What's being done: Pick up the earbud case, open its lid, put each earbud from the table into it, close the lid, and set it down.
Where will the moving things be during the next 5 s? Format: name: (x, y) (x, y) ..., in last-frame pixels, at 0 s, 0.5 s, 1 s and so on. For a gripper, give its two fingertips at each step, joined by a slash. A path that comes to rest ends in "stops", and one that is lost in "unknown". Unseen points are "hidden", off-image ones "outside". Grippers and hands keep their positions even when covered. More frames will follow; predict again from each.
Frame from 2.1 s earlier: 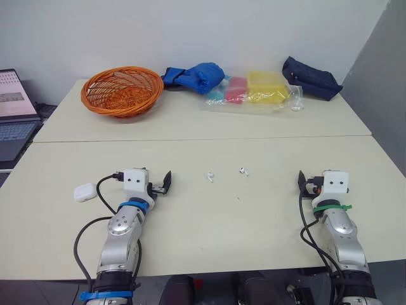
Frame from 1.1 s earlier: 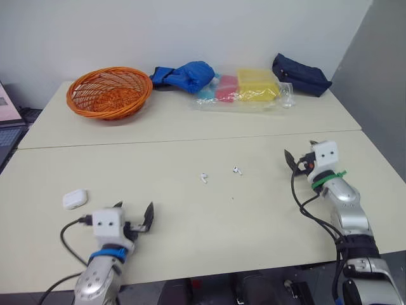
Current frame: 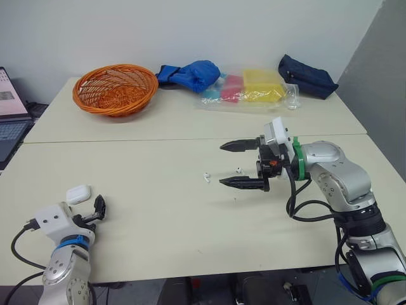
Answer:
white earbud case: (78, 194) (79, 194) (81, 193) (103, 181) (211, 126) (223, 125) (224, 123) (224, 122) (225, 127) (227, 134) (229, 141)
left gripper: (65, 204)/(100, 194) (62, 199)/(94, 190) (66, 192)/(93, 184) (93, 179)/(114, 177) (214, 112)/(218, 139) (227, 111)/(226, 139) (229, 108)/(227, 137) (229, 108)/(227, 136) (229, 112)/(227, 140) (229, 119)/(227, 144) (230, 125)/(227, 149)
right gripper: (219, 181)/(219, 147) (217, 175)/(216, 139) (216, 170)/(216, 134) (217, 159)/(219, 127) (226, 129)/(233, 111) (216, 133)/(226, 120) (216, 131)/(226, 121) (217, 130)/(226, 122) (219, 136)/(228, 126) (223, 143)/(230, 132) (226, 150)/(232, 137)

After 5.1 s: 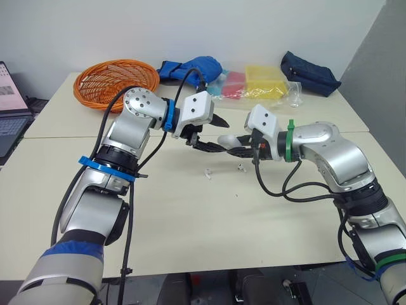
white earbud case: (230, 142) (230, 142) (228, 143) (228, 143) (225, 143) (222, 143) (221, 141) (222, 141) (222, 141) (215, 138) (180, 120)
left gripper: (230, 126)/(227, 150) (226, 135)/(226, 146) (228, 134)/(226, 149) (226, 136)/(227, 149) (222, 136)/(225, 148) (218, 137)/(222, 147) (216, 137)/(222, 146) (217, 137)/(223, 145) (217, 137)/(223, 145) (210, 136)/(217, 144) (176, 120)/(184, 126)
right gripper: (226, 151)/(232, 139) (227, 151)/(233, 139) (225, 151)/(231, 138) (225, 151)/(230, 138) (226, 149)/(234, 130) (228, 146)/(239, 121) (224, 143)/(237, 114) (223, 141)/(237, 113) (226, 139)/(240, 112) (230, 142)/(244, 118) (222, 167)/(237, 152)

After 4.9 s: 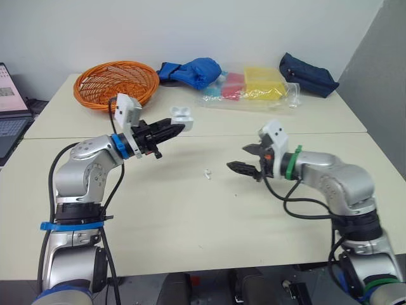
white earbud case: (181, 120) (176, 119) (180, 118) (181, 118) (184, 126) (186, 133) (186, 134) (186, 129) (185, 125) (185, 128) (186, 131)
white earbud: (208, 173) (211, 173) (207, 173) (206, 173) (280, 190) (329, 203) (340, 208) (341, 211) (339, 211) (342, 213) (345, 215)
left gripper: (177, 120)/(185, 126) (173, 120)/(181, 125) (176, 119)/(185, 125) (178, 118)/(187, 124) (180, 127)/(189, 132) (182, 134)/(190, 139) (182, 135)/(191, 139) (182, 130)/(191, 135) (181, 127)/(191, 131) (182, 130)/(192, 133) (183, 132)/(193, 136)
right gripper: (226, 164)/(242, 148) (202, 181)/(219, 167) (200, 175)/(210, 166) (202, 175)/(207, 170) (275, 193)/(277, 187) (326, 207)/(325, 200) (337, 213)/(335, 205) (338, 215)/(337, 208) (336, 215)/(334, 208) (341, 221)/(339, 205) (346, 227)/(344, 202)

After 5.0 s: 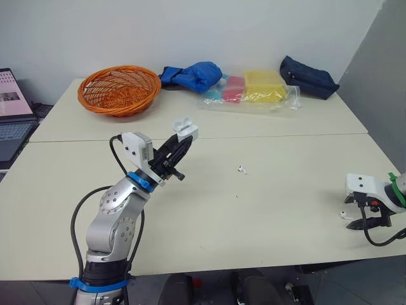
white earbud case: (186, 131) (186, 131) (186, 130) (186, 129) (186, 128) (194, 121) (202, 114) stops
white earbud: (345, 215) (344, 215) (344, 214) (344, 214) (344, 215) (239, 98) (211, 85) (201, 95) (200, 102) hidden hidden
left gripper: (183, 132)/(193, 136) (183, 132)/(193, 136) (183, 131)/(193, 135) (183, 130)/(193, 134) (183, 130)/(193, 133) (190, 123)/(200, 126) (198, 117)/(209, 121) stops
right gripper: (346, 227)/(344, 202) (341, 223)/(341, 206) (338, 222)/(338, 208) (339, 221)/(338, 209) (341, 219)/(339, 212) (233, 102)/(238, 93) (205, 88)/(211, 80) (194, 97)/(201, 90) (194, 104)/(202, 98) (193, 106)/(203, 99) (193, 108)/(204, 100)

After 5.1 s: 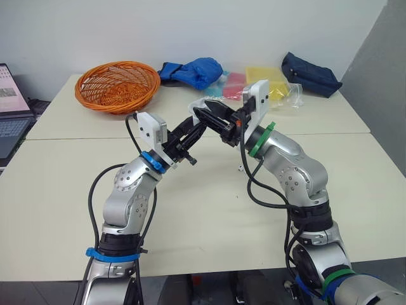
white earbud case: (201, 112) (198, 113) (195, 113) (195, 114) (194, 115) (193, 118) (194, 121) (196, 121) stops
white earbud: hidden hidden (192, 114) (191, 115) (190, 116) (190, 119) (191, 122) (193, 122) stops
white earbud: (242, 169) (241, 169) (241, 169) (241, 169) (264, 178) (312, 197) (348, 212) (352, 214) (338, 206) (318, 197) (294, 179)
left gripper: (197, 115)/(207, 119) (193, 115)/(204, 120) (191, 116)/(202, 120) (190, 116)/(201, 121) (189, 118)/(200, 122) (189, 120)/(200, 125) (190, 125)/(200, 129) (191, 124)/(202, 128) stops
right gripper: (193, 109)/(204, 100) (220, 137)/(228, 128) (241, 162)/(247, 152) (238, 169)/(243, 161) (260, 182)/(263, 175) (309, 201)/(310, 193) (346, 216)/(345, 208) (350, 220)/(348, 207) (335, 212)/(334, 200) (316, 201)/(316, 192) (292, 182)/(293, 175)

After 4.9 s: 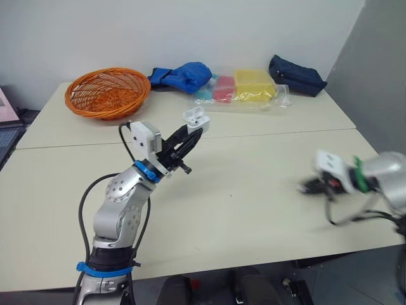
white earbud case: (197, 121) (204, 118) (209, 115) (210, 115) (211, 116) (211, 117) (210, 116) (215, 118) (222, 121) stops
white earbud: (193, 121) (201, 118) (206, 116) (207, 116) (207, 117) (207, 119) (207, 117) (212, 119) (218, 122) (218, 123) hidden
white earbud: (303, 189) (262, 139) (228, 98) (220, 93) (219, 102) (220, 108) (216, 114) (220, 116) (227, 119) (228, 119) hidden
left gripper: (192, 123)/(203, 128) (199, 120)/(210, 125) (204, 118)/(215, 123) (205, 118)/(215, 123) (206, 119)/(217, 124) (206, 120)/(218, 125) (205, 119)/(216, 124) (209, 120)/(220, 126) (216, 123)/(226, 129) stops
right gripper: (301, 192)/(301, 185) (258, 143)/(261, 135) (222, 102)/(227, 94) (214, 97)/(220, 88) (213, 105)/(218, 97) (214, 111)/(219, 103) (215, 118)/(228, 98) (231, 117)/(239, 104) (230, 110)/(233, 107) (213, 97)/(217, 93) (209, 87)/(213, 83)

